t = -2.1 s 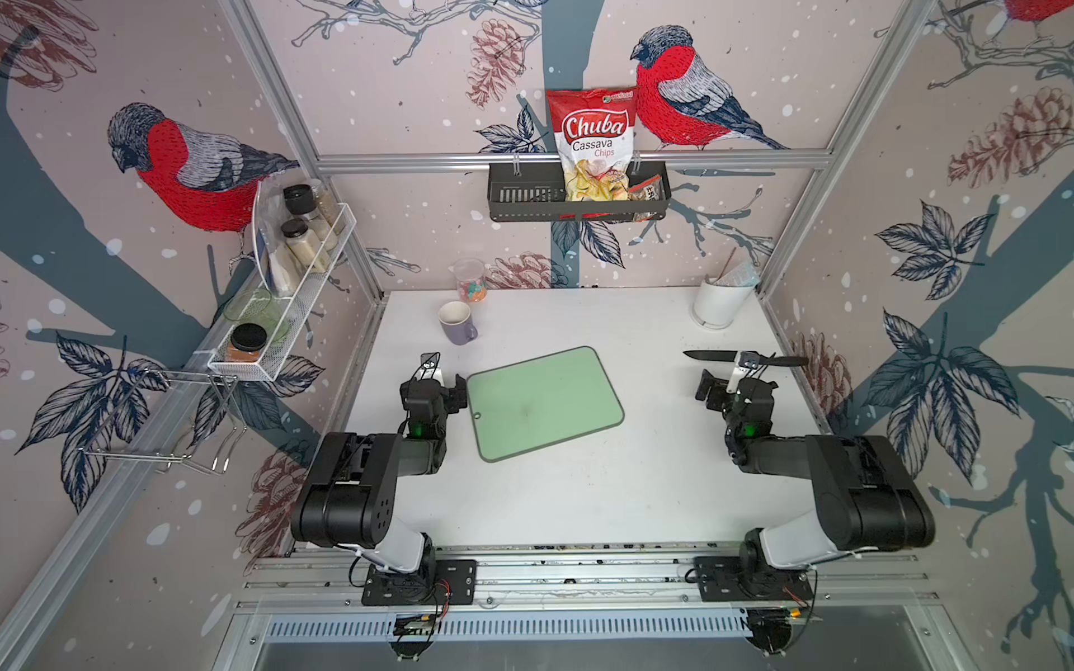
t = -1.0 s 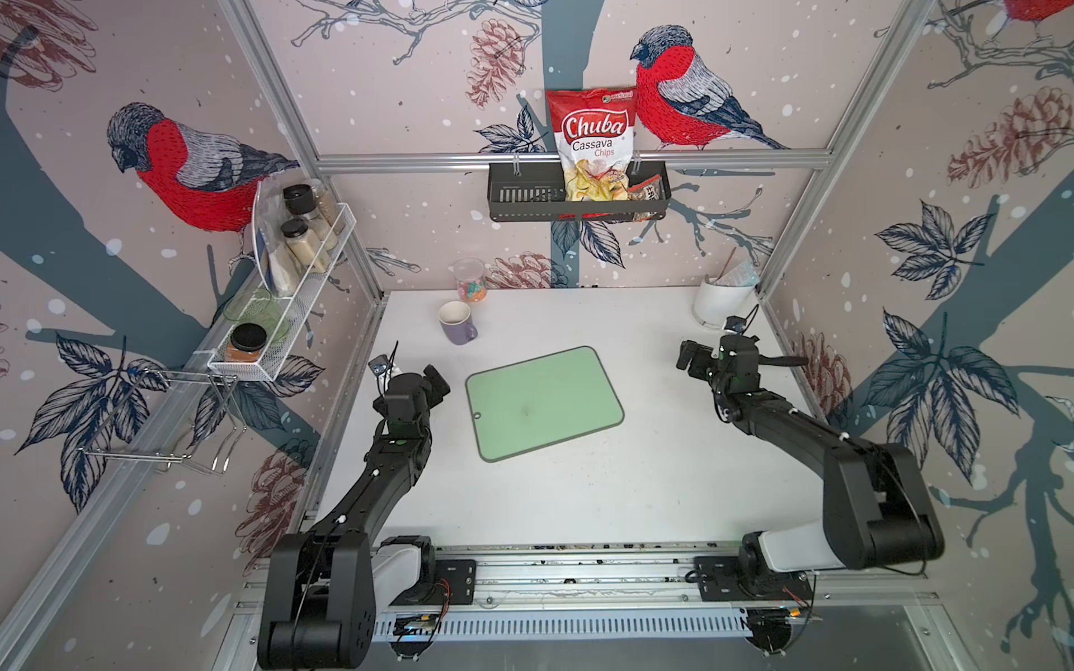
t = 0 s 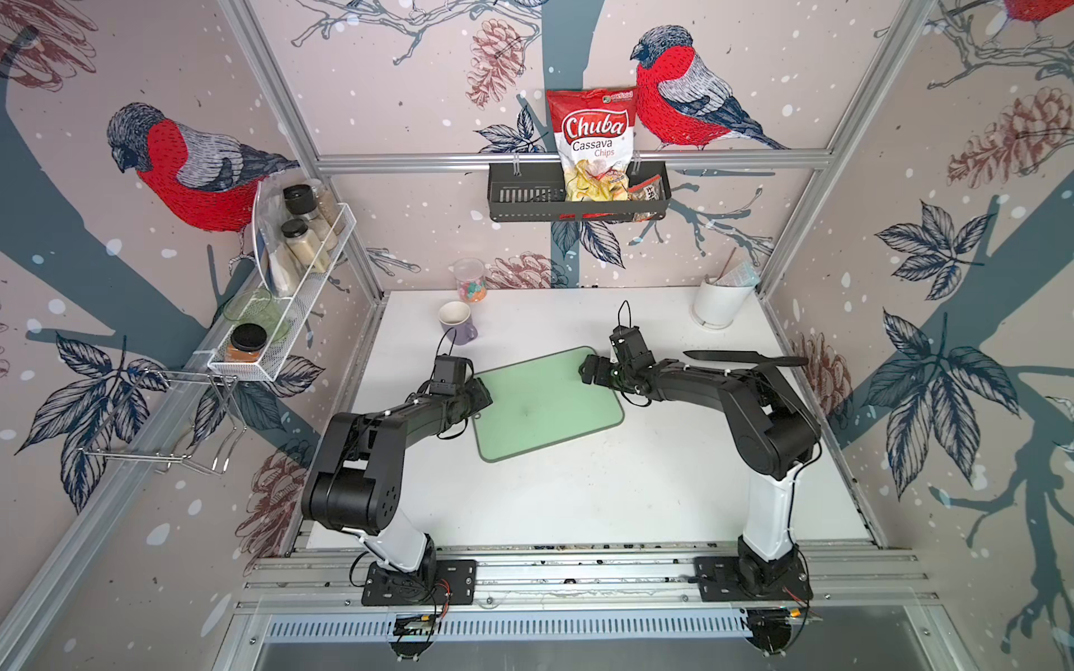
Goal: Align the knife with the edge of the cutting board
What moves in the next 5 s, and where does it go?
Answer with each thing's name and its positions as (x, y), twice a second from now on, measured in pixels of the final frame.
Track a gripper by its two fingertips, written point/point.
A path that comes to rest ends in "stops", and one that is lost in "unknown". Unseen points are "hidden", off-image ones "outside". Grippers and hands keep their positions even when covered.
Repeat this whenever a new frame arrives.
green cutting board: (542, 401) (564, 377) stops
left gripper: (477, 388)/(488, 403) (500, 349)/(508, 364) (503, 347)/(510, 362) (497, 356)/(504, 374) (496, 357)/(503, 375) (498, 355)/(505, 373) (501, 351)/(508, 368) (490, 366)/(498, 386) (481, 377)/(491, 400) stops
right gripper: (582, 376)/(591, 359) (611, 356)/(623, 341) (606, 356)/(618, 342) (629, 371)/(638, 352) (617, 381)/(626, 362) (604, 392)/(612, 372) (604, 391)/(611, 371) (669, 365)/(681, 346) (725, 352)/(736, 332) (732, 359)/(734, 338) (741, 366)/(739, 348)

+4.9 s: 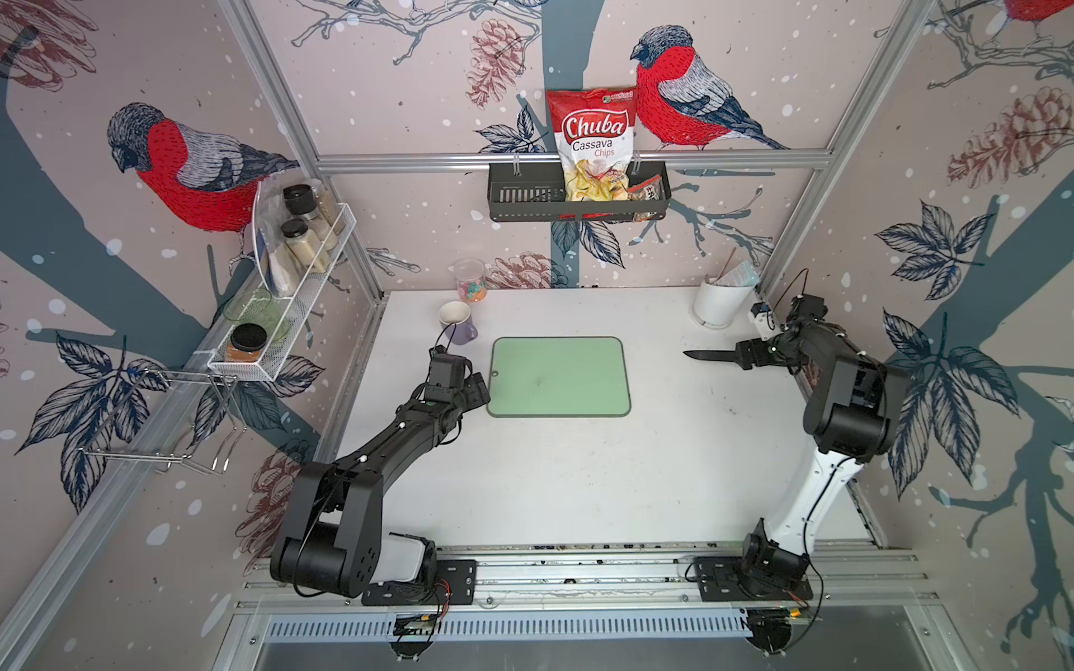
black knife: (743, 357) (745, 357) (745, 356) (739, 358) (719, 374) (699, 387) (694, 390) (692, 394) (673, 401) stops
right gripper: (740, 366)/(738, 346) (745, 369)/(743, 356) (747, 362)/(745, 351) (732, 368)/(732, 355) (706, 380)/(711, 366) (684, 392)/(692, 378) (679, 395)/(688, 380) (684, 400)/(695, 386) (662, 408)/(674, 397) (659, 409)/(670, 405) (661, 409)/(673, 406)

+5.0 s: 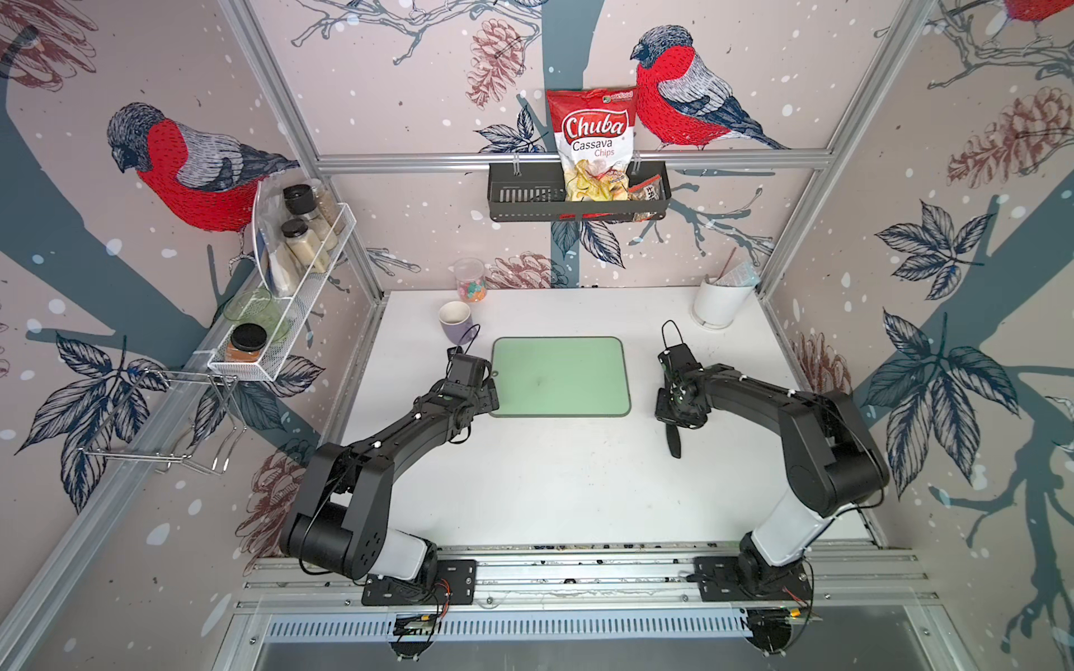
black knife: (668, 398) (681, 401) (634, 393) (621, 398) (623, 403) stops
right gripper: (661, 409)/(673, 406) (675, 413)/(686, 411) (626, 414)/(639, 413) (613, 419)/(626, 418) stops

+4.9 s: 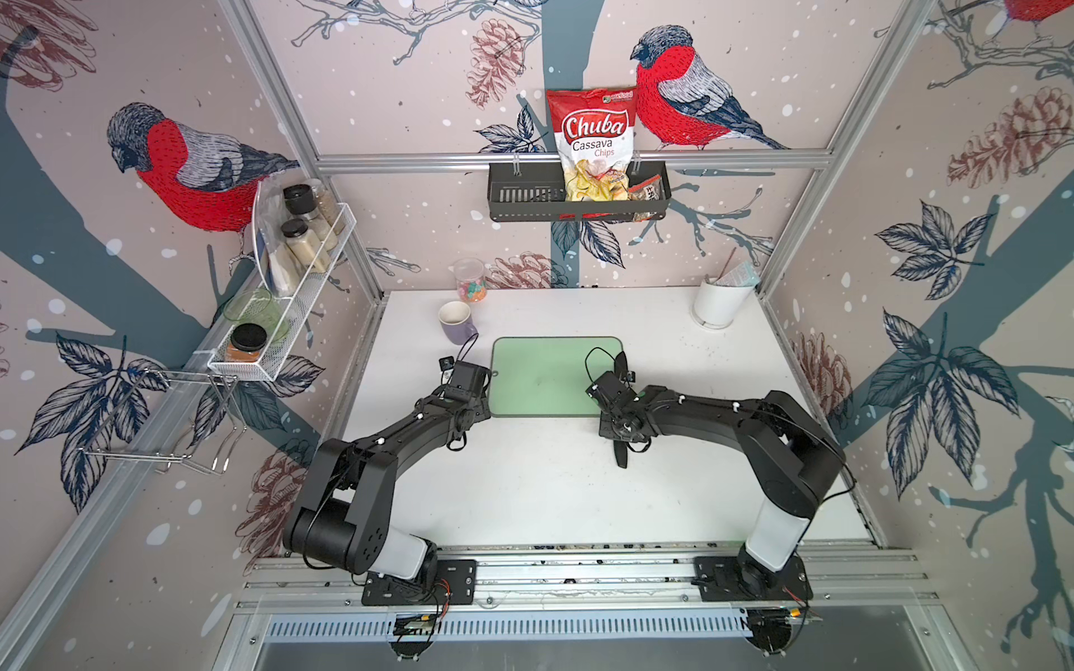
left gripper: (483, 391)/(488, 416) (483, 391)/(488, 416) (483, 391)/(488, 416) (483, 391)/(488, 416) (485, 391)/(490, 416) (485, 391)/(490, 416) (485, 391)/(490, 416) (484, 391)/(489, 416) (421, 400)/(469, 388) (420, 391)/(471, 387) (411, 389)/(461, 386)
right gripper: (611, 426)/(626, 424) (609, 428)/(624, 426) (606, 426)/(623, 424) (606, 426)/(623, 424) (606, 426)/(624, 424) (606, 426)/(624, 424) (606, 426)/(627, 424) (599, 426)/(631, 423) (683, 369)/(733, 378) (723, 385)/(769, 395) (711, 373)/(759, 385)

